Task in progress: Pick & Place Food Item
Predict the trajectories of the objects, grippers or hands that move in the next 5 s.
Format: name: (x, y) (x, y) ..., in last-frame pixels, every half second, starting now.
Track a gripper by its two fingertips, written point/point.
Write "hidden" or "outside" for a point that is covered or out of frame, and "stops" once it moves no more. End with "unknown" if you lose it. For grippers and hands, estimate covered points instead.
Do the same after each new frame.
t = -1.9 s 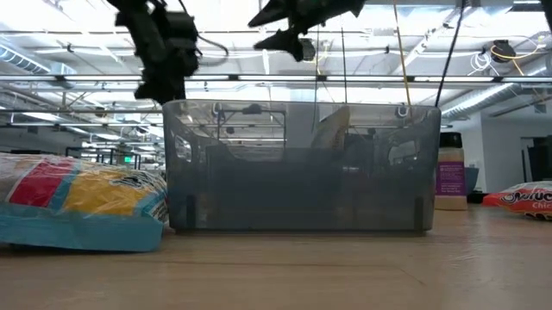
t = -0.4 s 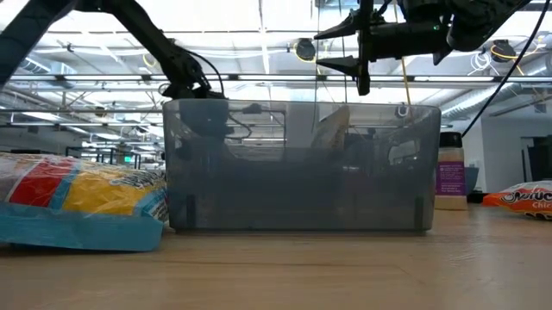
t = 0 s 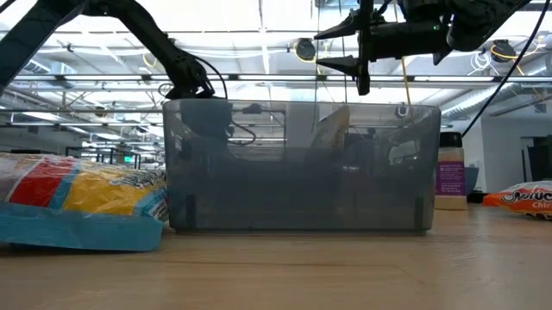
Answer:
iridescent metal spoon: hidden hidden hidden hidden hidden hidden (216, 57) (239, 53) (246, 48) stops
robot's left gripper: (192, 184)/(200, 179) (190, 190)/(198, 186) (193, 191)/(197, 188) (192, 189)/(192, 189) (180, 164)/(180, 164) (178, 82)/(178, 82) (207, 38)/(207, 38) (225, 35)/(225, 35) (230, 27)/(230, 27) stops
robot's right gripper: (313, 39)/(315, 61) (313, 39)/(315, 61) (313, 39)/(315, 60) (313, 39)/(315, 60) (313, 39)/(315, 60) (312, 40)/(315, 61) (261, 20)/(263, 42) (244, 33)/(247, 54) (242, 31)/(244, 53) (243, 39)/(244, 49) (244, 45)/(244, 46)

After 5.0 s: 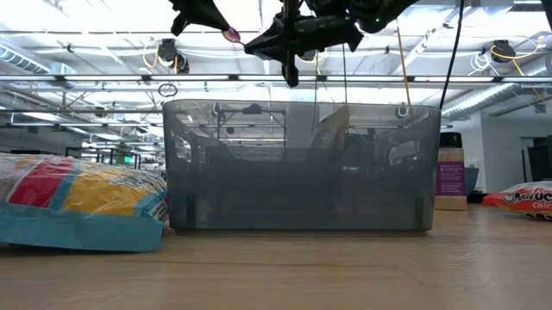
iridescent metal spoon: (246, 46) (246, 46) (245, 43) (256, 55) (269, 70) (267, 103) hidden hidden hidden hidden hidden
robot's left gripper: (229, 29)/(229, 29) (228, 30)/(230, 27) (225, 31)/(234, 18) (201, 42)/(211, 29) (212, 59)/(219, 43) (211, 57)/(217, 39) (206, 62)/(212, 43) stops
robot's right gripper: (244, 45)/(244, 45) (244, 48)/(244, 49) (244, 47)/(244, 47) (256, 61)/(256, 61) (276, 64)/(276, 64) (272, 110)/(272, 110) (269, 146)/(269, 146) (277, 163)/(277, 163) (289, 176)/(289, 176) (281, 173)/(281, 173) (279, 184)/(279, 184)

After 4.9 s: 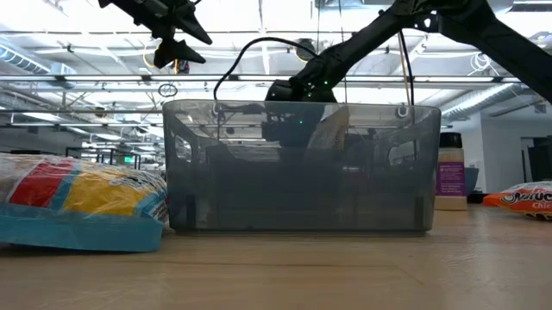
robot's left gripper: (206, 61)/(212, 43) (206, 61)/(212, 43) (206, 61)/(212, 43) (183, 63)/(190, 46) (145, 65)/(154, 49) (142, 66)/(150, 46) (144, 79)/(154, 55) (101, 34)/outside outside outside outside
robot's right gripper: (280, 185)/(280, 185) (279, 184)/(280, 184) (276, 183)/(279, 184) (272, 135)/(279, 140) (253, 75)/(258, 86) (279, 55)/(281, 73) (319, 41)/(317, 62) (327, 42)/(324, 62) (322, 24)/(319, 46) (308, 11)/(307, 37) outside/(271, 24)

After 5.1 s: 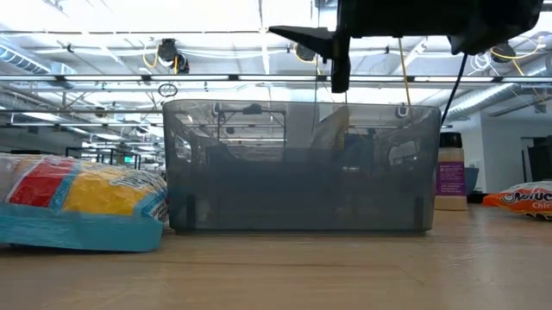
teal and yellow pasta bag: (79, 202) (79, 202) (79, 202) (79, 202) (79, 202) (79, 202) (79, 202) (79, 202) (81, 202) (87, 202) (94, 199)
robot's right gripper: outside/(269, 28) (266, 2)/(269, 33) (265, 8)/(268, 37) (265, 10)/(268, 39) (265, 13)/(268, 42) (265, 11)/(268, 41) (265, 11)/(268, 41) (265, 22)/(268, 51) (264, 30)/(268, 58) (263, 37)/(268, 64) (263, 37)/(268, 63)

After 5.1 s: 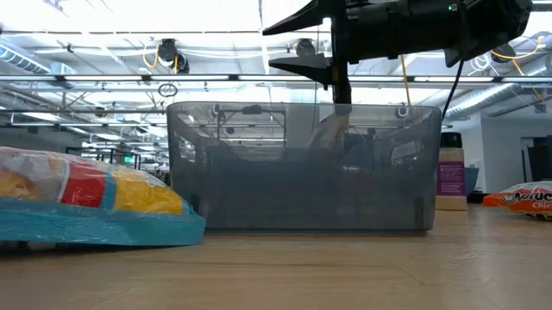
robot's right gripper: (263, 37)/(268, 63) (263, 38)/(268, 65) (263, 39)/(268, 65) (263, 40)/(269, 66) (264, 46)/(270, 72) (264, 52)/(271, 78) stops

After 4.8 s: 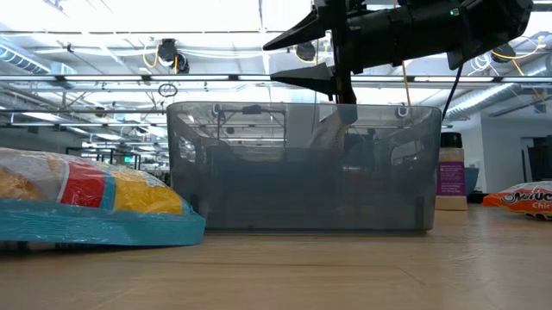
teal and yellow pasta bag: (95, 199) (96, 199) (101, 198) (101, 198) (101, 198) (101, 198) (104, 198) stops
brownish food package: hidden hidden hidden hidden hidden hidden hidden hidden hidden (64, 13) (147, 9)
robot's left gripper: outside outside outside outside outside outside outside outside outside outside (202, 3)/outside
robot's right gripper: (264, 52)/(271, 78) (264, 52)/(271, 78) (265, 53)/(271, 79) (265, 56)/(271, 82) (265, 56)/(271, 82) (265, 56)/(272, 82) (265, 56)/(272, 82) (265, 57)/(272, 82) outside/(268, 26) outside outside

